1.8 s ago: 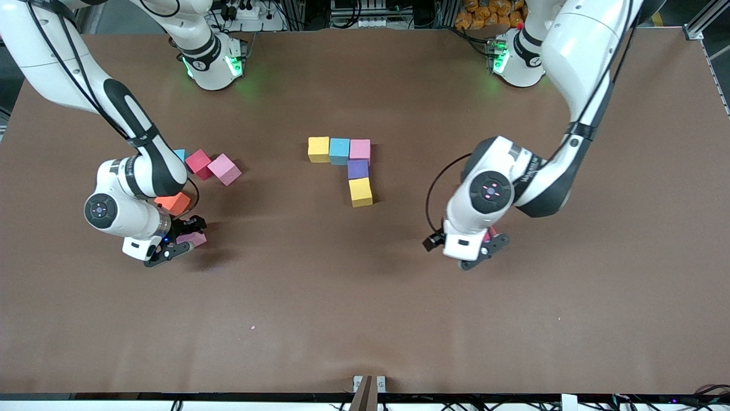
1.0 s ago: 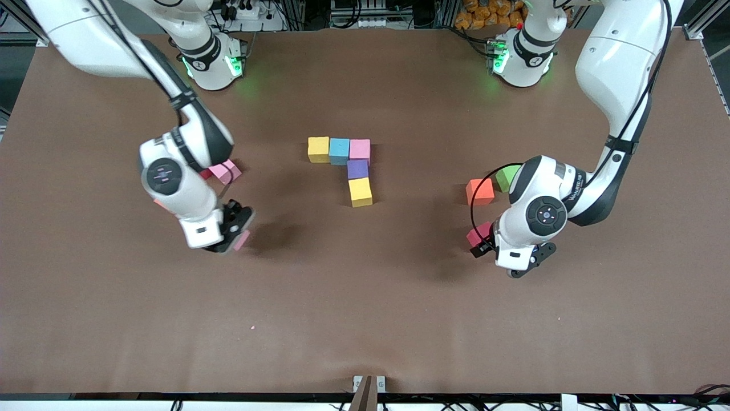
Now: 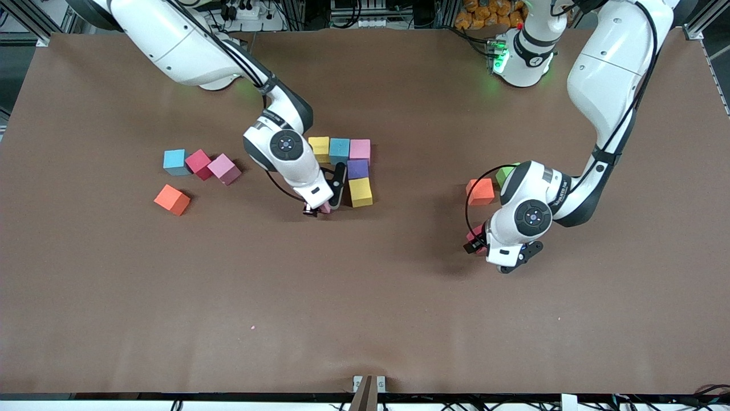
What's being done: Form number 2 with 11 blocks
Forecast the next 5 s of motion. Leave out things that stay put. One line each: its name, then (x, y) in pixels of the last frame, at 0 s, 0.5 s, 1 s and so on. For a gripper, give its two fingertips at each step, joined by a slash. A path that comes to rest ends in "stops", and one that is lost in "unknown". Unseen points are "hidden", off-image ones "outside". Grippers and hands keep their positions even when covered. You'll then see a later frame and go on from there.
pink block: (324, 203) (334, 200) (337, 199) (337, 200) (337, 202) (336, 200) (337, 199) stops
red block: (479, 236) (479, 237) (483, 242) (470, 242) (464, 242) stops
robot's left gripper: (472, 246)/(495, 229) (474, 245)/(495, 230) (481, 254)/(494, 240) (464, 254)/(475, 237) stops
robot's right gripper: (318, 211)/(321, 195) (328, 208)/(331, 192) (332, 207)/(334, 191) (334, 208)/(336, 193) (334, 211)/(337, 196) (332, 210)/(335, 194) (334, 208)/(336, 192) (335, 207)/(338, 191) stops

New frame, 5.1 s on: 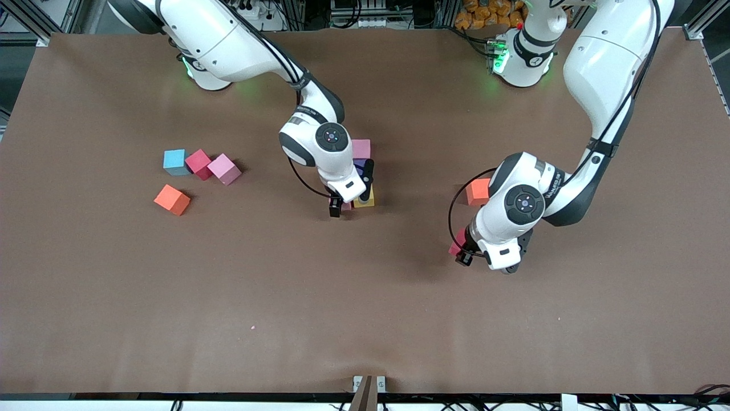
red block: (462, 243) (455, 240) (431, 230) (397, 216) (354, 201) (330, 192) (320, 189) (315, 189) stops
robot's left gripper: (460, 257)/(469, 239) (455, 255)/(462, 236) (434, 246)/(439, 227) (396, 227)/(398, 207) (355, 211)/(355, 192) (330, 202)/(331, 183) (319, 197)/(321, 180) (315, 198)/(316, 181) (315, 200)/(316, 183) stops
robot's right gripper: (337, 212)/(342, 187) (334, 210)/(339, 183) (313, 202)/(321, 174) (226, 230)/(247, 201) (169, 235)/(194, 210) (179, 209)/(204, 187) (200, 193)/(221, 172) (207, 185)/(227, 164) (206, 184)/(226, 162) (210, 182)/(230, 161) (214, 183)/(233, 162)

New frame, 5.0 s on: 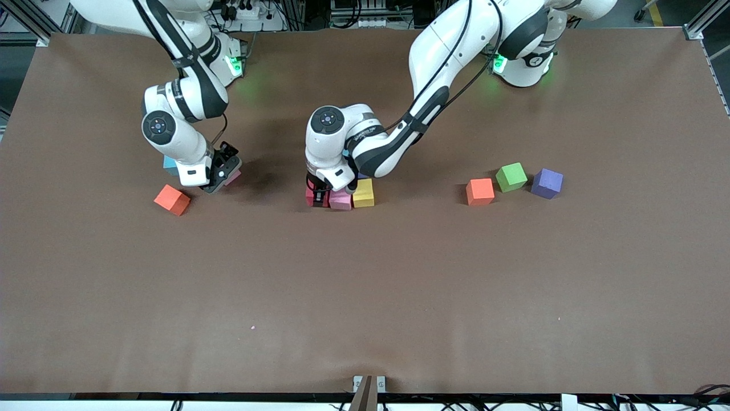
pink block: (225, 169) (225, 169) (224, 170) (219, 177) (223, 197) (271, 217) (300, 223) (311, 223) (314, 222) stops
robot's left gripper: (317, 203)/(319, 187) (318, 204)/(319, 188) (316, 208)/(318, 182) (314, 204)/(317, 178) (366, 234)/(365, 205) (436, 236)/(435, 204) (473, 220)/(472, 190) (485, 217)/(485, 188) (510, 234)/(518, 206) (519, 232)/(540, 210) (552, 236)/(579, 218)
robot's right gripper: (214, 183)/(233, 162) (214, 182)/(233, 162) (215, 181)/(232, 163) (211, 182)/(225, 169) (203, 203)/(221, 190) (264, 218)/(284, 210) (291, 231)/(311, 229) (307, 222)/(326, 221) stops

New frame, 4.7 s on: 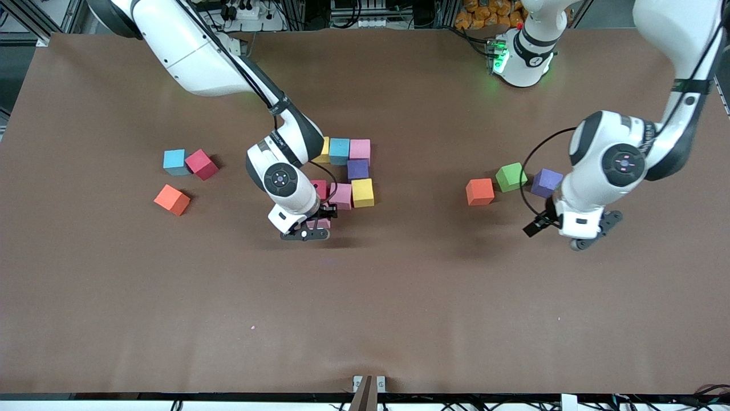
orange block: (172, 200) (172, 200) (172, 200) (172, 200) (172, 200) (172, 200) (172, 200) (172, 200) (173, 201) (176, 208) (179, 215)
robot's left gripper: (530, 231)/(554, 211) (561, 238)/(589, 221) (560, 246)/(588, 230) (545, 244)/(574, 230) (536, 238)/(565, 225) (517, 231)/(544, 217) (492, 221)/(520, 207) (483, 218)/(509, 206) (477, 212)/(504, 201) (476, 206)/(503, 195) (475, 205)/(501, 194)
robot's right gripper: (310, 219)/(328, 218) (310, 219)/(328, 218) (300, 221)/(329, 220) (300, 226)/(330, 225) (265, 222)/(298, 219) (196, 217)/(228, 207) (145, 205)/(175, 195) (155, 207)/(177, 187) (160, 212)/(178, 188) (162, 212)/(178, 188) (165, 214)/(176, 199)

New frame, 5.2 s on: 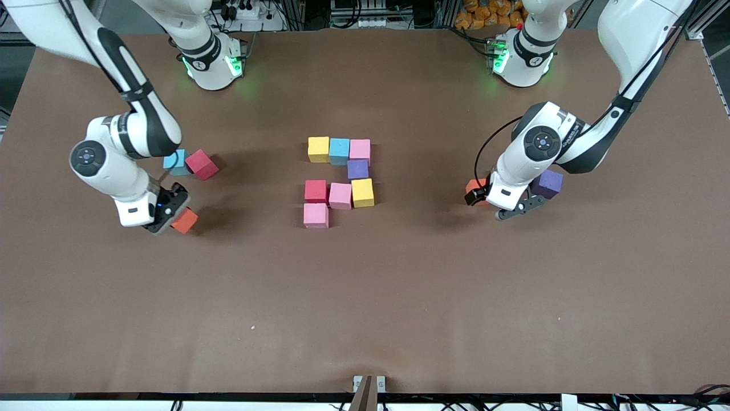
orange block: (180, 218) (232, 228) (282, 243) (310, 249) (314, 247) (317, 244) stops
orange block: (480, 192) (480, 192) (480, 192) (480, 192) (480, 192) (480, 200) (480, 218) (459, 240) (441, 250) (432, 256) (409, 249)
robot's left gripper: (473, 203)/(500, 193) (468, 199)/(495, 190) (465, 197)/(493, 189) (464, 196)/(491, 189) (466, 197)/(491, 190) (471, 200)/(488, 194) (475, 224)/(490, 213) (456, 249)/(467, 233) (439, 261)/(447, 243) (433, 268)/(436, 248) (409, 260)/(409, 241)
robot's right gripper: (172, 225)/(186, 209) (220, 231)/(240, 220) (270, 242)/(291, 239) (301, 248)/(321, 246) (304, 246)/(323, 245) (308, 241)/(328, 241) (309, 241)/(329, 241) (306, 241)/(326, 241) (306, 241)/(325, 241) (299, 242)/(329, 241) (274, 243)/(307, 243)

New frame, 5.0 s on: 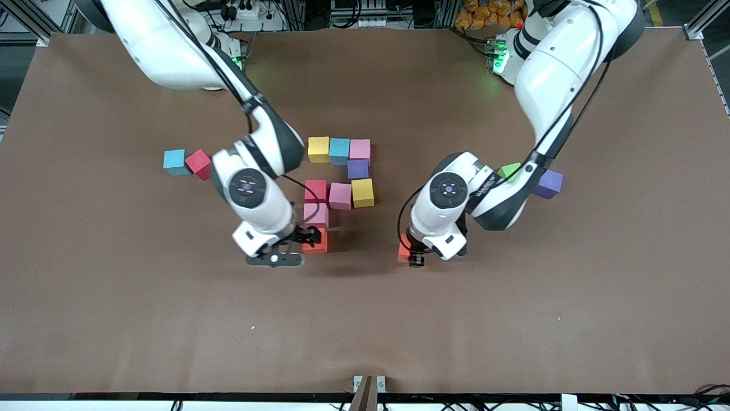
orange block: (411, 249) (390, 251) (373, 247) (364, 248) (358, 251) (352, 250) (348, 247) (344, 244) stops
robot's left gripper: (411, 260)/(412, 241) (390, 263)/(390, 244) (373, 256)/(374, 237) (371, 262)/(370, 243) (361, 262)/(358, 243) (355, 260)/(353, 242) (349, 258)/(347, 240) (345, 254)/(343, 236) stops
robot's right gripper: (279, 244)/(312, 244) (208, 223)/(243, 226) (139, 195)/(178, 195) (78, 166)/(121, 167) (35, 162)/(82, 162) (38, 160)/(84, 160) (37, 159)/(84, 159) (39, 162)/(85, 162) (42, 166)/(87, 166) (46, 170)/(91, 170) (45, 172)/(90, 172)

